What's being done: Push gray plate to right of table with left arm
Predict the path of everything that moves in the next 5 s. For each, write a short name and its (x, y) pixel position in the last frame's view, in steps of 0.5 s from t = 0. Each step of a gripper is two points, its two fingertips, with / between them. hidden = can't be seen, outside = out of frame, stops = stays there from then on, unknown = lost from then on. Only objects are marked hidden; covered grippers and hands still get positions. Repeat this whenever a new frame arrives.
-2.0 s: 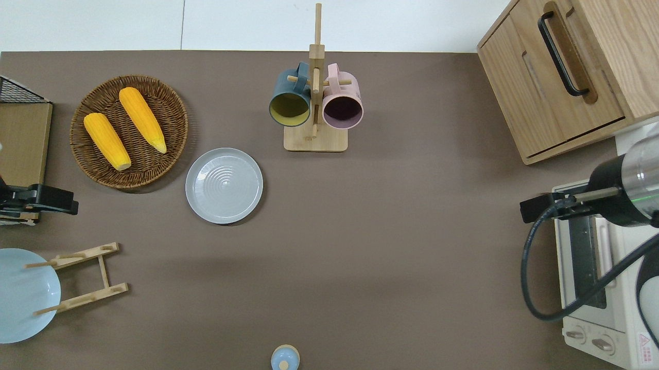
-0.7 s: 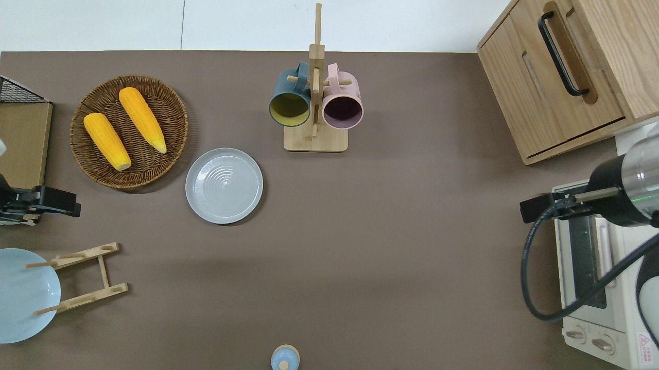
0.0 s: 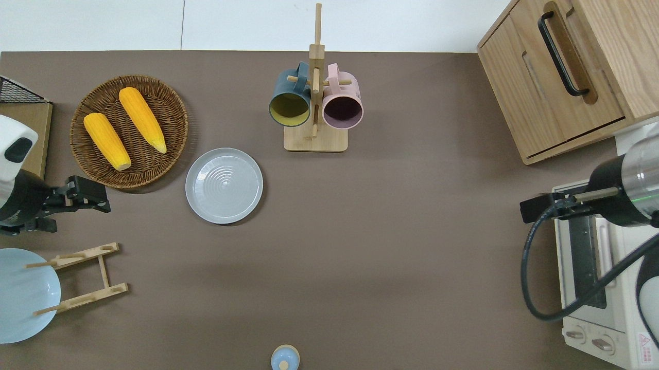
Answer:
gray plate: (224, 185) (224, 185) (224, 185) (224, 185) (224, 185) (224, 185) (224, 185) (225, 189) (230, 195) (246, 197) (280, 206)
robot's left gripper: (108, 208)/(58, 227) (149, 201)/(105, 222) (171, 203)/(132, 225) (185, 208)/(150, 230) (202, 207)/(170, 229) (207, 207)/(177, 229) (209, 209)/(180, 230) (204, 215)/(193, 224) (200, 217)/(198, 219) (221, 221)/(220, 222) (254, 230)/(253, 231)

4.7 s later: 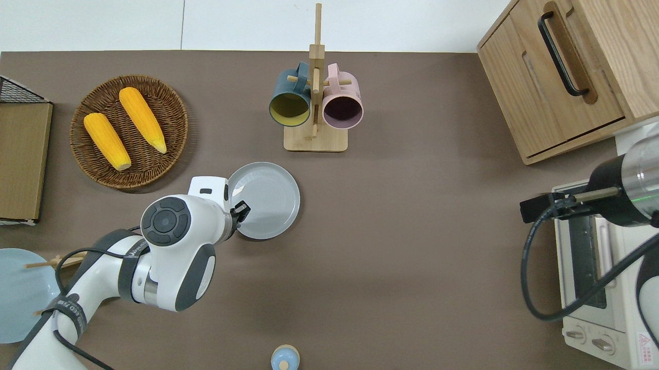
gray plate: (262, 200) (295, 211) (338, 220) (379, 229) (404, 239) (426, 242) (435, 242) stops
robot's left gripper: (235, 225)/(234, 225) (272, 238)/(271, 239) (320, 252)/(319, 253) (357, 257)/(356, 258) (382, 269)/(382, 270) (408, 271)/(408, 272) (412, 270)/(408, 275) (416, 261)/(394, 287) (418, 257)/(394, 285) (412, 260)/(384, 287) (380, 255)/(342, 275)

